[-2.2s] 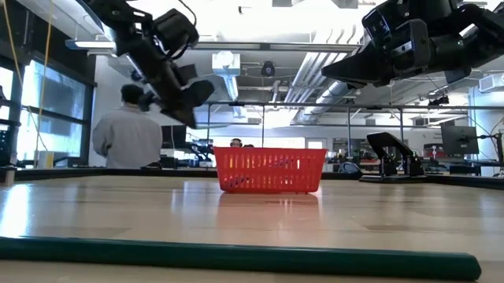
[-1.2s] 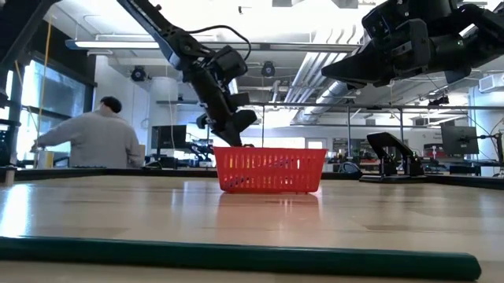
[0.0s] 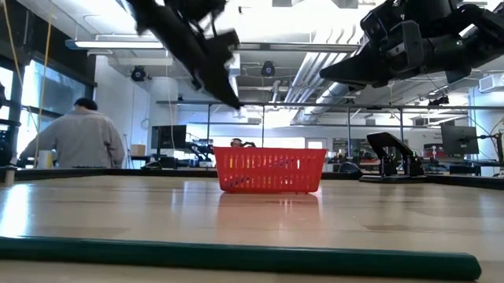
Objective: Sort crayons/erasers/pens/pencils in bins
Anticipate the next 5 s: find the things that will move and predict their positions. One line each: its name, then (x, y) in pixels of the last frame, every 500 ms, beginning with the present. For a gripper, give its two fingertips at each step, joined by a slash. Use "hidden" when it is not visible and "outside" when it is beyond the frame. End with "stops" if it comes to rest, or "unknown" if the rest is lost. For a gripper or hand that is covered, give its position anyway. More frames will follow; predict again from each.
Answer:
dark green pencil: (224, 258) (224, 258) (224, 258) (224, 258) (224, 258) (224, 258) (224, 257) (238, 191) (228, 126) (183, 61) hidden
robot's left gripper: (239, 109)/(239, 109) (205, 69)/(205, 68) (164, 70)/(164, 70) (138, 71)/(138, 71) (133, 89)/(133, 89) (120, 81)/(120, 81) (126, 81)/(126, 81) (115, 82)/(115, 82) (100, 2)/(99, 2) outside outside
robot's right gripper: (320, 74)/(320, 74) (319, 67)/(319, 67) (320, 50)/(320, 50) (323, 53)/(323, 53) (337, 38)/(325, 63) (462, 228)/(412, 212) outside/(449, 279) (468, 258)/(466, 256) (351, 104)/(351, 104) (253, 103)/(253, 103) outside

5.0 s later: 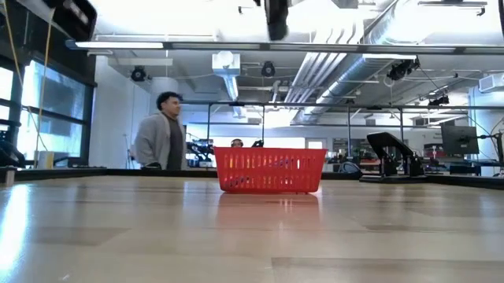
dark green pencil: hidden hidden hidden hidden hidden hidden (226, 63) (257, 120) (275, 115) (266, 132) (254, 136)
red plastic basket: (270, 170) (270, 170) (270, 170) (270, 170) (270, 170) (270, 170) (274, 170) (293, 170) (296, 170) (280, 170) (256, 169)
robot's left gripper: outside outside outside outside outside outside (248, 49)/(248, 49) (277, 106)/(277, 106) (296, 79)/(296, 79) (287, 125)/(287, 125) (265, 131)/(265, 131)

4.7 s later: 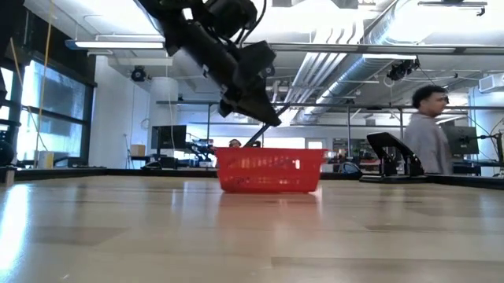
dark green pencil: (257, 135) (251, 136) (250, 151) (249, 163) (249, 163) (251, 163) (258, 164) stops
red plastic basket: (269, 170) (247, 169) (247, 169) (247, 169) (247, 169) (249, 169) (254, 169) stops
robot's left gripper: (277, 123)/(277, 123) (271, 127)/(271, 127) (268, 131)/(272, 128) (209, 106)/(209, 106) (181, 152)/(181, 151) (202, 155)/(202, 155) (197, 159)/(197, 159) (198, 99)/(198, 99) (199, 73)/(199, 73) (209, 27)/(209, 27) (171, 19)/(171, 19)
robot's right gripper: outside outside outside outside outside outside outside (393, 34)/(393, 34) (459, 55)/(459, 55) outside outside

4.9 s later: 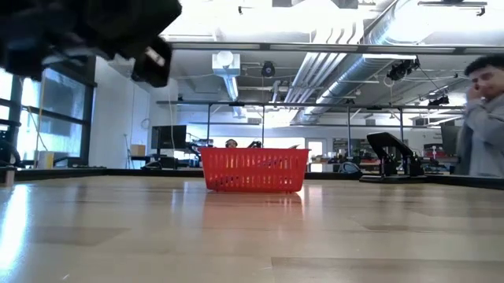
orange-pink eraser: hidden hidden hidden hidden (417, 90) (238, 74) (206, 44) hidden hidden (189, 23) (148, 18)
robot's left gripper: (180, 7)/(180, 7) (162, 40)/(162, 40) (162, 42)/(162, 42) (162, 44)/(162, 44) (166, 47)/(166, 47) (180, 56)/(179, 54) (196, 47)/(191, 32) (207, 40)/(203, 24) (207, 24)/(206, 23) (205, 15)/(205, 15) (160, 15)/(160, 15)
robot's right gripper: outside outside outside outside outside (227, 73)/(227, 73) (206, 49)/(206, 49) (201, 37)/(201, 37) (200, 32)/(200, 32) (200, 39)/(207, 55) (241, 67)/(244, 72)

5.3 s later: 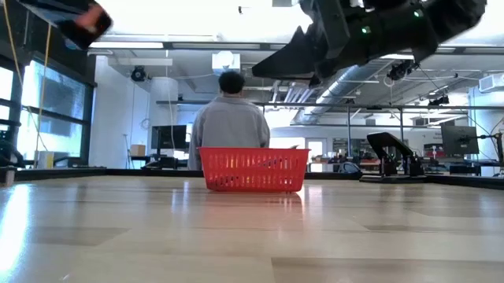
robot's left gripper: (97, 15)/(97, 15) outside outside outside outside outside (171, 26)/(171, 26) (187, 44)/(187, 44) (156, 50)/(156, 50) (146, 68)/(146, 68) (137, 73)/(137, 73)
robot's right gripper: (252, 72)/(252, 72) (260, 74)/(260, 74) (260, 72)/(260, 72) (260, 72)/(260, 72) (260, 73)/(260, 73) (259, 70)/(259, 70) (299, 57)/(299, 57) (340, 71)/(340, 71) (370, 72)/(370, 72) (383, 79)/(383, 79) (384, 80)/(384, 80)

